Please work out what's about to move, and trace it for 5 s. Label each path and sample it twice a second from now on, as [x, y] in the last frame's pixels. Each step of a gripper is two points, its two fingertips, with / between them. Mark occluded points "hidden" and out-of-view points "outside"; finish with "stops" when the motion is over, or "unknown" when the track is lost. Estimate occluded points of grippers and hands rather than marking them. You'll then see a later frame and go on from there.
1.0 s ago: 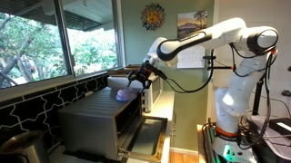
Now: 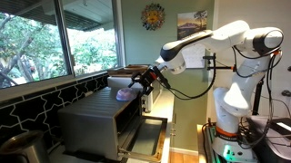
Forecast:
purple plastic bowl: [126, 95] [126, 95] [126, 95] [125, 95] [125, 94] [126, 88] [131, 89] [140, 97] [144, 104] [148, 111] [147, 113]
gripper: [139, 97]/[129, 88] [138, 98]/[129, 88] [138, 99]/[130, 89] [135, 97]/[130, 90] [134, 97]/[130, 90] [135, 90]/[131, 83] [139, 92]/[136, 84] [149, 98]/[147, 91] [157, 103]/[155, 97] [160, 108]/[157, 104] [154, 111]/[149, 107]

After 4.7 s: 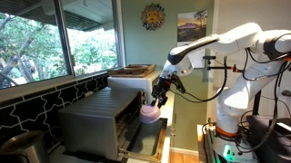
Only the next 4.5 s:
purple plastic bowl: [150, 114] [144, 112] [139, 111] [136, 111] [133, 111] [130, 112] stops
gripper: [158, 110]/[153, 106] [152, 109]/[146, 104] [149, 110]/[143, 105] [144, 108]/[138, 103] [143, 112]/[137, 107] [139, 111]/[133, 106] [141, 113]/[132, 107] [142, 112]/[131, 106] [146, 108]/[137, 104] [156, 96]/[151, 95]

